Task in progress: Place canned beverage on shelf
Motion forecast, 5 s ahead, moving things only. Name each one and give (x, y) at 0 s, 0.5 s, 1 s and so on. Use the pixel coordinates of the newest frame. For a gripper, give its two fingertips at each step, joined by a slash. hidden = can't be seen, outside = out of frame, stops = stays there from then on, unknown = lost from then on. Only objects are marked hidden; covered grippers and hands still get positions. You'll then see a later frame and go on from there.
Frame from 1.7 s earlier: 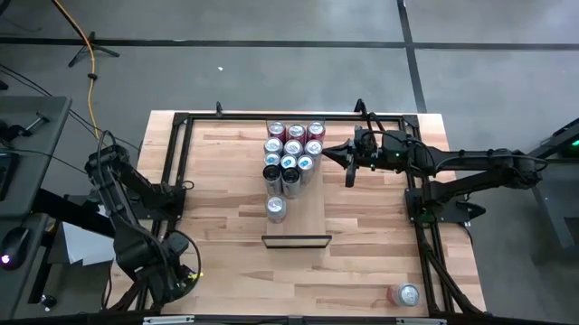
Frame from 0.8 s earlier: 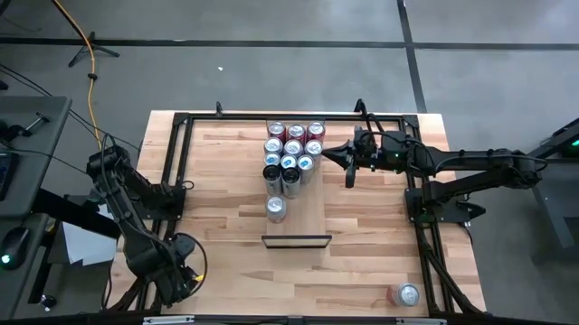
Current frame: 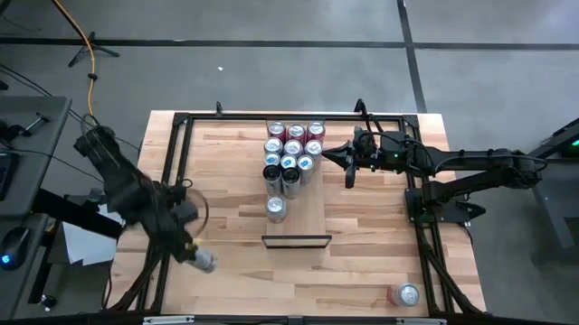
tall silver can with black lid: (199, 258) (232, 207) (269, 171) (289, 143) (298, 120) (299, 119) (298, 118) (297, 116) (297, 116) (295, 120) (311, 125)
robot's left gripper: (182, 244)/(188, 253) (210, 194)/(215, 201) (258, 158)/(262, 169) (270, 133)/(277, 142) (277, 113)/(285, 114) (280, 116)/(288, 117) (279, 115)/(287, 117) (279, 111)/(286, 113) (278, 112)/(286, 114) (278, 111)/(289, 117) (264, 96)/(274, 108)
robot's right gripper: (322, 153)/(322, 153) (322, 154)/(322, 154) (316, 163)/(316, 154) (300, 163)/(307, 138) (300, 136)/(312, 111) (293, 132)/(303, 110) (295, 125)/(302, 112) (296, 124)/(302, 112) (295, 125)/(302, 112) (294, 128)/(300, 115) (310, 126)/(317, 113)

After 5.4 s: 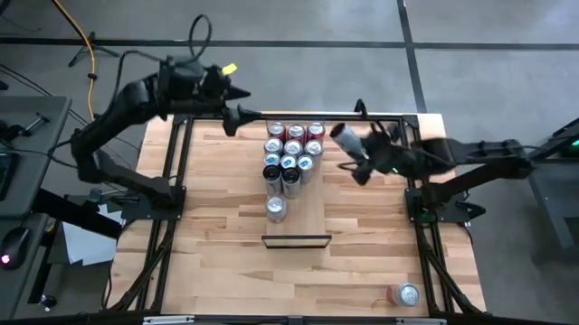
tall silver can with black lid: (349, 143) (327, 179) (315, 190) (310, 197) (309, 194) (307, 194) (303, 193) (301, 190) (302, 189) (300, 181) (305, 181)
robot's left gripper: (250, 94)/(260, 111) (260, 132)/(263, 139) (257, 134)/(260, 141) (257, 135)/(260, 142) (267, 141)/(266, 146) (288, 155)/(290, 176) (297, 172)/(297, 193) (296, 175)/(296, 198) (296, 178)/(296, 189) (291, 169)/(292, 180) (312, 166)/(313, 177)
robot's right gripper: (349, 147)/(357, 137) (328, 180)/(333, 172) (315, 193)/(319, 184) (309, 203)/(313, 194) (311, 203)/(313, 193) (309, 201)/(311, 190) (302, 201)/(305, 189) (302, 198)/(305, 185) (301, 197)/(304, 184) (307, 190)/(312, 172) (344, 161)/(352, 146)

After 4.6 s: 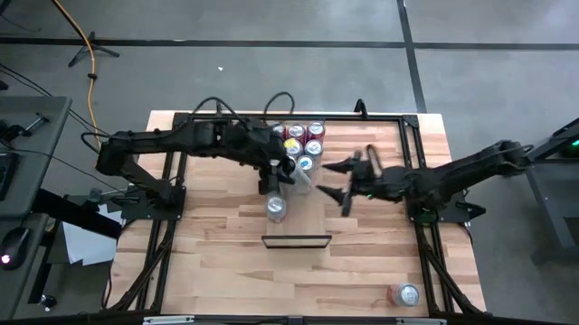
robot's left gripper: (291, 163)/(292, 174) (314, 169)/(315, 180) (309, 174)/(311, 184) (310, 174)/(308, 187) (312, 177)/(306, 188) (312, 178)/(306, 189) (315, 175)/(309, 186) (311, 176)/(305, 187) (312, 178)/(304, 189) (313, 176)/(304, 191) (317, 171)/(307, 187)
robot's right gripper: (315, 186)/(320, 168) (346, 159)/(354, 144) (340, 164)/(349, 149) stops

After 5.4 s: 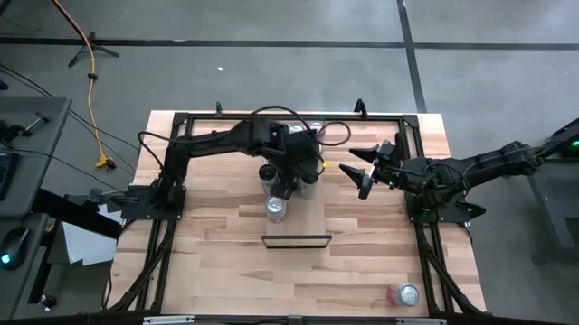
robot's left gripper: (305, 167)/(299, 185) (281, 177)/(272, 193) (251, 152)/(253, 165) (242, 156)/(247, 169) (243, 167)/(249, 180) (249, 176)/(249, 177) (257, 179)/(257, 179) (264, 180)/(264, 180) (249, 182)/(249, 182) stops
robot's right gripper: (340, 164)/(349, 150) (342, 175)/(344, 170) (328, 196)/(328, 196) (316, 189)/(316, 189) (316, 190)/(316, 190) (335, 179)/(335, 179) (335, 178)/(335, 178) (335, 178)/(335, 178) (331, 185)/(331, 185) (327, 182)/(327, 182) (333, 179)/(337, 166)

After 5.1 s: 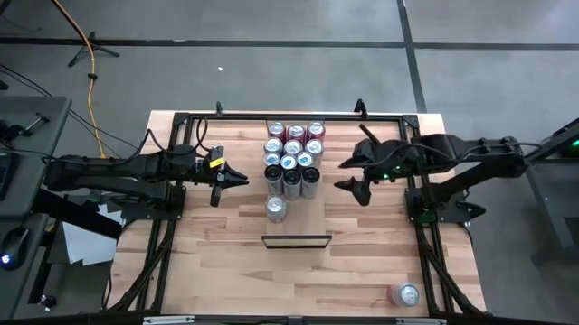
red can with silver lid: (404, 294) (404, 294) (404, 294) hidden (404, 294) (404, 294) (391, 258) (379, 225) (373, 215) stops
robot's right gripper: (335, 183)/(341, 166) (343, 201)/(348, 179) (384, 265)/(399, 247) (406, 308)/(426, 288) (401, 304)/(421, 286) (399, 306)/(415, 288) (389, 280)/(400, 266) (373, 225)/(388, 217) (371, 221)/(387, 214) (372, 219)/(388, 205) (388, 222)/(381, 199)

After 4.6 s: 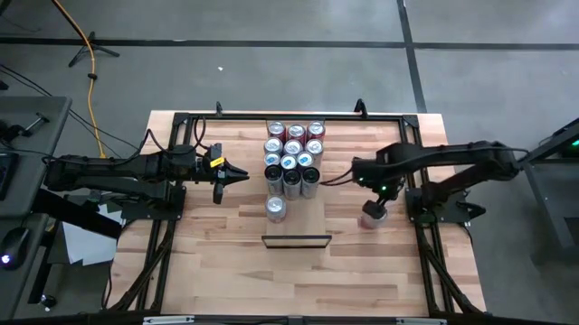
robot's right gripper: (374, 218)/(387, 202) (388, 219)/(379, 196) (384, 225)/(376, 202) (384, 222)/(370, 203) (387, 226)/(369, 210) (384, 222)/(371, 210) (363, 212)/(370, 197) (328, 207)/(336, 191) (314, 213)/(322, 198) (311, 213)/(321, 198) (309, 215)/(320, 198)

